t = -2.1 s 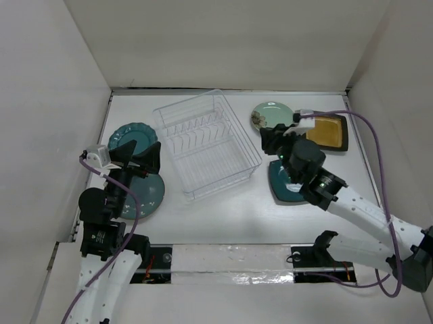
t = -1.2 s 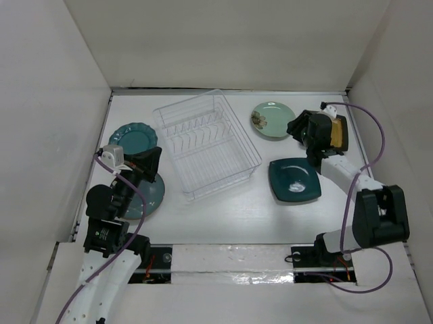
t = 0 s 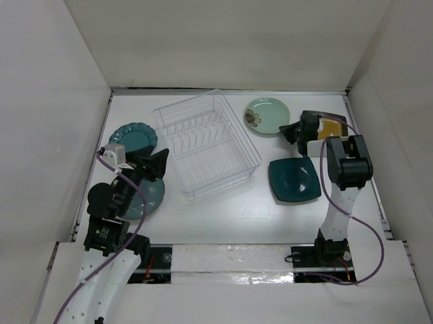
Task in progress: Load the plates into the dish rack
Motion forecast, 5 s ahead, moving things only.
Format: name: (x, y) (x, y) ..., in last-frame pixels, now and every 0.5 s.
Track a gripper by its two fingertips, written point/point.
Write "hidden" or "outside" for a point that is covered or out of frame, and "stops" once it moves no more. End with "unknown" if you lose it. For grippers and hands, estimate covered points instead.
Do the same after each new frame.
light green flower plate: (267, 115) (269, 109) (254, 79) (232, 91) (224, 99) (221, 108) hidden (222, 114) stops
robot's left gripper: (154, 144)/(166, 147) (155, 144)/(167, 147) (155, 144)/(167, 147) (154, 145)/(167, 148) (154, 145)/(167, 148) (155, 145)/(168, 148) (155, 145)/(168, 148) (159, 146)/(166, 147) (163, 147)/(164, 147) (160, 146)/(169, 148) (159, 145)/(167, 147)
robot's right gripper: (281, 127)/(281, 127) (291, 118)/(291, 118) (270, 85)/(270, 85) (252, 90)/(252, 90) (242, 96)/(242, 96) (235, 104)/(236, 104) (224, 107)/(234, 106) (294, 108)/(294, 108) (335, 142)/(338, 155) (327, 137)/(326, 149) (324, 138)/(324, 140)

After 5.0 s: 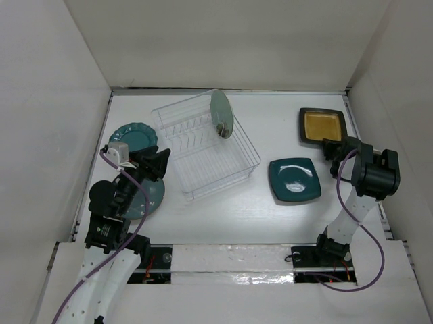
yellow square plate with black rim: (323, 127) (323, 127) (325, 111) (309, 100) (253, 83) (226, 83) (214, 85) (208, 93) (206, 100) (207, 110) (208, 115)
robot's right gripper: (324, 138)/(324, 140) (325, 139)/(325, 140) (332, 125)/(331, 126) (316, 116)/(316, 117) (265, 95)/(266, 96) (242, 93)/(243, 94) (227, 90)/(229, 91) (223, 98)/(225, 98) (216, 109)/(217, 109) (216, 118)/(218, 118) (218, 128)/(224, 129)

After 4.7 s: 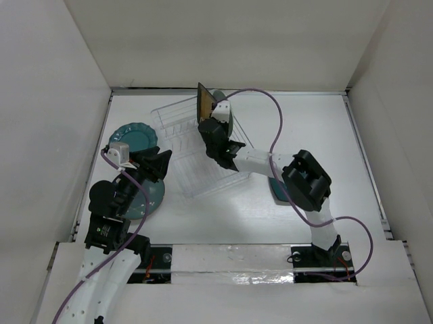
dark teal square plate: (294, 180) (294, 180) (294, 180) (294, 180) (294, 179) (292, 169) (290, 159) (288, 156) (286, 154) (287, 147) (284, 128)
robot's right gripper: (219, 121)/(221, 121) (217, 130)/(226, 131) (249, 137)/(249, 137) (282, 189)/(293, 197) (287, 191)/(296, 203) (294, 181)/(302, 194) (299, 164)/(305, 173) (304, 164)/(306, 169) (303, 161)/(303, 162) (302, 157)/(302, 157) (311, 141)/(311, 141)

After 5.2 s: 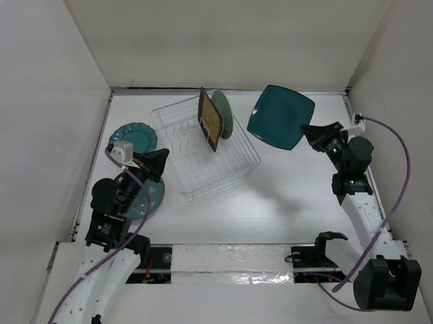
dark teal square plate: (281, 117) (222, 103) (208, 98) (200, 107) (201, 113) (197, 119) (195, 121) stops
robot's left gripper: (167, 148)/(167, 148) (166, 148)/(166, 148) (165, 148)/(165, 148) (165, 148)/(165, 148) (165, 148)/(165, 148) (166, 148)/(166, 148) (166, 146)/(168, 146) (159, 138)/(164, 137) (158, 131)/(161, 129) (126, 136)/(133, 128) (112, 156)/(118, 147)
robot's right gripper: (302, 125)/(302, 125) (248, 99)/(248, 99) (224, 86)/(225, 86) (217, 100)/(217, 100) (216, 98)/(217, 98) (208, 109)/(208, 109) (195, 114)/(205, 109) (196, 109)/(216, 101) (235, 148)/(238, 148) (251, 156)/(262, 153) (251, 155)/(262, 153)

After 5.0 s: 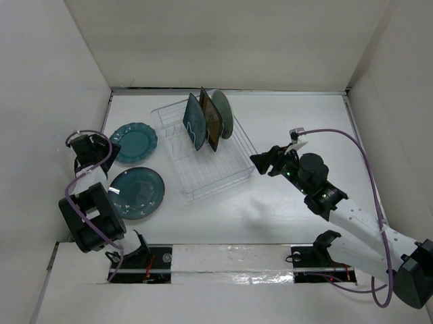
teal scalloped plate: (133, 142) (133, 142) (133, 142) (135, 141) (135, 139) (136, 139) (136, 140) (130, 141) (124, 131) (125, 123) (133, 115)
robot's left gripper: (112, 156)/(117, 146) (114, 163)/(118, 153) (114, 159)/(118, 150) (118, 153)/(121, 146) (116, 149)/(119, 141) (116, 147)/(117, 146) (115, 141)/(115, 141) (108, 142)/(108, 142) (101, 134)/(101, 134) (100, 124)/(100, 124) (107, 114)/(107, 114)
robot's right gripper: (251, 155)/(262, 153) (251, 155)/(262, 153) (250, 155)/(261, 153) (251, 154)/(262, 152) (252, 153)/(263, 152) (252, 153)/(263, 151) (253, 152)/(263, 151) (249, 156)/(258, 154) (236, 154)/(244, 151) (212, 148)/(224, 141) (181, 140)/(195, 134)

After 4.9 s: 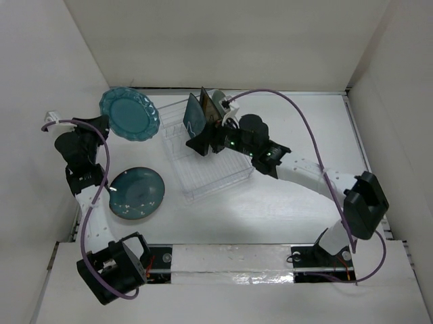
teal scalloped plate: (129, 114) (146, 117) (155, 124) (168, 131) (194, 126) (191, 114) (187, 115) (187, 115) (193, 113) (189, 127) (193, 126)
robot's left gripper: (104, 115)/(104, 115) (117, 117)/(117, 117) (128, 126)/(128, 126) (133, 139)/(136, 135) (137, 128)/(152, 124) (157, 142)/(157, 142) stops
robot's right gripper: (186, 143)/(200, 136) (170, 135)/(185, 132) (167, 130)/(173, 128) (177, 131)/(180, 131) (203, 124)/(207, 124) (200, 108)/(204, 107) (194, 111)/(198, 110) (194, 110)/(199, 109) (198, 111)/(203, 110) (196, 124)/(200, 123) (200, 123)/(205, 122)

